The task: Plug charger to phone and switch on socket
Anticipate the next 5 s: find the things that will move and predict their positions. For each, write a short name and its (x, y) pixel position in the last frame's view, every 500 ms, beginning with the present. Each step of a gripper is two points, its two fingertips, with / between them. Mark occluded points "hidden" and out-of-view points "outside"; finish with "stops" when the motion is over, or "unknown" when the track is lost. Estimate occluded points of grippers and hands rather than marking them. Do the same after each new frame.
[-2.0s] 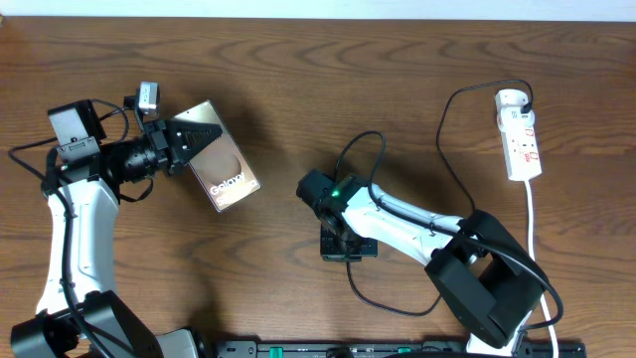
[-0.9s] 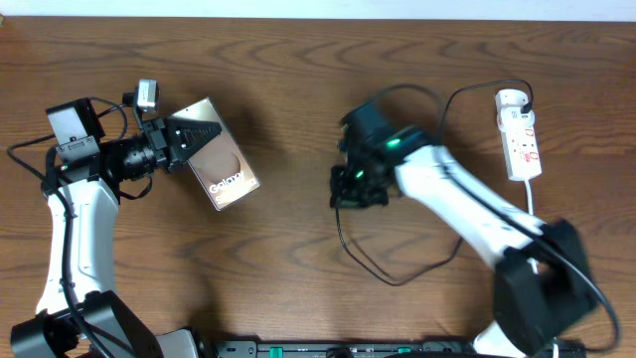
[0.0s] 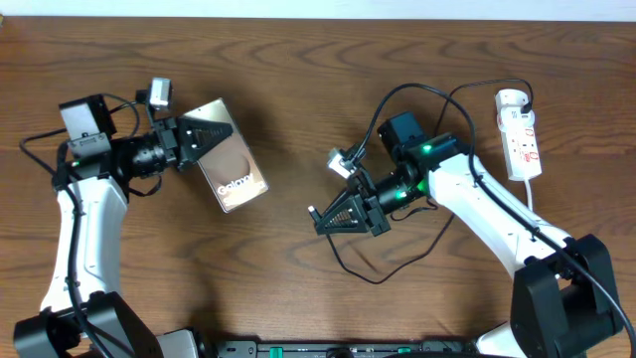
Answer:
Galaxy smartphone: (225, 156) (235, 157) (232, 146) (235, 141) (242, 141) (242, 141) (242, 141) (241, 135) (239, 121) (236, 106) (241, 105)
black charging cable: (455, 211) (437, 216) (434, 216) (433, 215) (430, 215) (426, 215) (424, 216) (425, 215) (428, 213) (430, 210) (432, 207)
robot's left gripper: (231, 130)/(231, 129) (241, 131)/(241, 130) (237, 116)/(237, 116) (241, 114)/(241, 114) (252, 115)/(252, 115) (252, 115)/(252, 115) (252, 115)/(252, 115) (252, 115)/(252, 115) (252, 114)/(252, 114) (241, 79)/(242, 79) (249, 78)/(249, 78)
robot's right gripper: (317, 229)/(317, 229) (297, 235)/(297, 235) (286, 221)/(286, 221) (280, 211)/(280, 211) (277, 211)/(277, 211) (272, 214)/(272, 214) (271, 214)/(271, 214) (271, 214)/(271, 214) (272, 211)/(272, 211) (280, 197)/(280, 197) (283, 184)/(283, 184)

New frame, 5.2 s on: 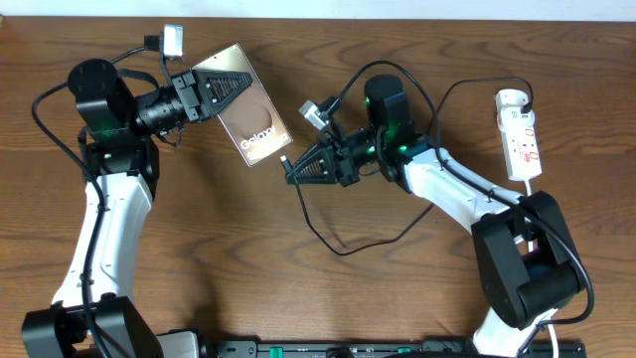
Galaxy smartphone: (242, 105) (251, 109) (251, 108) (251, 107) (251, 108) (251, 108) (251, 108) (253, 109) (256, 113) (258, 119) (250, 136)
robot's left gripper: (249, 78)/(249, 78) (260, 82)/(260, 82) (260, 81)/(260, 81) (259, 80)/(259, 80) (260, 82)/(260, 82) (260, 83)/(261, 83) (260, 83)/(260, 83) (265, 84)/(265, 84) (266, 87)/(266, 87) (266, 91)/(267, 92) (268, 98)/(268, 99)
robot's right gripper: (288, 178)/(288, 178) (286, 176)/(286, 176) (283, 179)/(283, 179) (281, 181)/(281, 181) (282, 182)/(282, 182) (282, 182)/(282, 182) (284, 180)/(284, 180) (284, 179)/(284, 179) (284, 179)/(284, 179) (284, 179)/(284, 179) (293, 184)/(280, 164)

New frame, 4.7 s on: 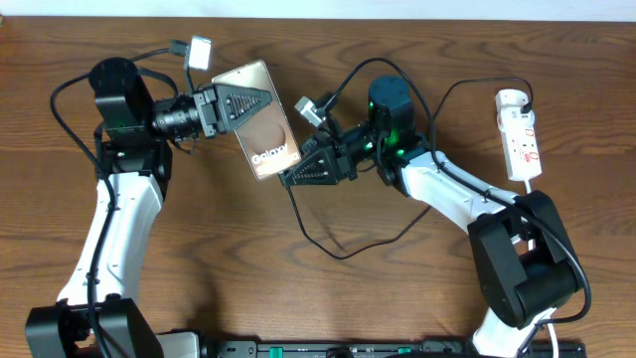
Galaxy smartphone: (258, 121) (244, 146) (228, 178) (227, 211) (228, 234) (230, 243) (236, 250) (244, 246) (251, 243) stops
black charging cable: (431, 207) (428, 207) (425, 207) (429, 212) (432, 215) (433, 216) (439, 216) (443, 216) (450, 214) stops
robot's left gripper: (270, 98)/(270, 98) (251, 100)/(252, 100) (229, 157)/(230, 157) (226, 211)/(227, 210) (224, 217)/(225, 217) (227, 228)/(228, 227) (227, 236)/(234, 230) (227, 240)/(239, 230) (225, 244)/(245, 221) (218, 249)/(242, 220) (204, 219)/(232, 196)
robot's right gripper: (288, 180)/(282, 171) (294, 182)/(282, 163) (317, 155)/(307, 142) (320, 153)/(310, 140) (320, 153)/(310, 140) (319, 154)/(310, 140) (319, 154)/(309, 141) (319, 154)/(309, 141) (319, 154)/(309, 141) (317, 150)/(309, 139) (334, 148)/(351, 160)

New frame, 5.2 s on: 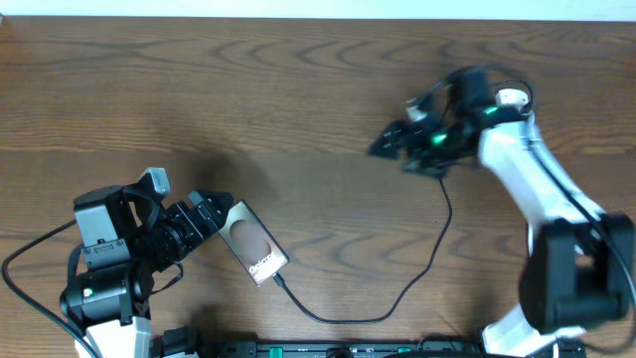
robot's right gripper: (381, 146)/(416, 162) (539, 90)/(587, 115) (519, 108)/(553, 125) (521, 109)/(557, 123) (507, 114)/(542, 126) (496, 119)/(530, 131) (494, 118)/(529, 129) (493, 119)/(528, 130) (493, 118)/(528, 129) (491, 118)/(525, 130) (498, 121)/(533, 138)

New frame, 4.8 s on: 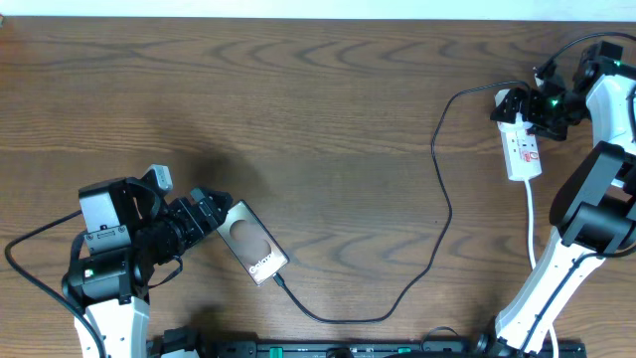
robot's left gripper: (201, 219)/(230, 197) (201, 219)/(230, 197) (201, 219)/(230, 197) (201, 219)/(230, 197) (183, 238)/(221, 219) (148, 194)/(194, 188) (165, 200)/(213, 200) (163, 206)/(211, 203) stops
robot's right gripper: (492, 118)/(527, 132) (549, 92)/(595, 113) (592, 70)/outside (593, 70)/outside (593, 70)/outside (593, 71)/outside (593, 71)/outside (593, 71)/outside (593, 71)/outside (593, 71)/outside (603, 54)/outside

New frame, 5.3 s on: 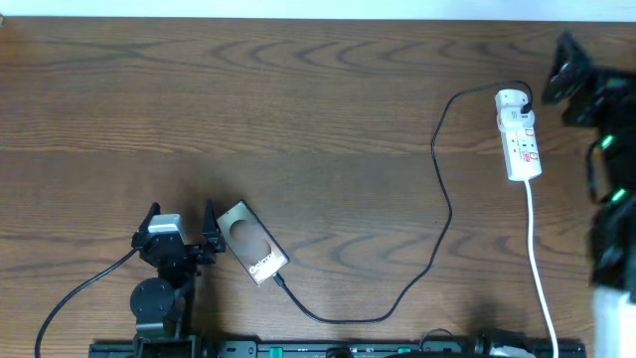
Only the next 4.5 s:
robot's right gripper: (560, 41)/(634, 48) (518, 148)/(589, 147) (493, 183)/(553, 187) (470, 201)/(523, 205) stops

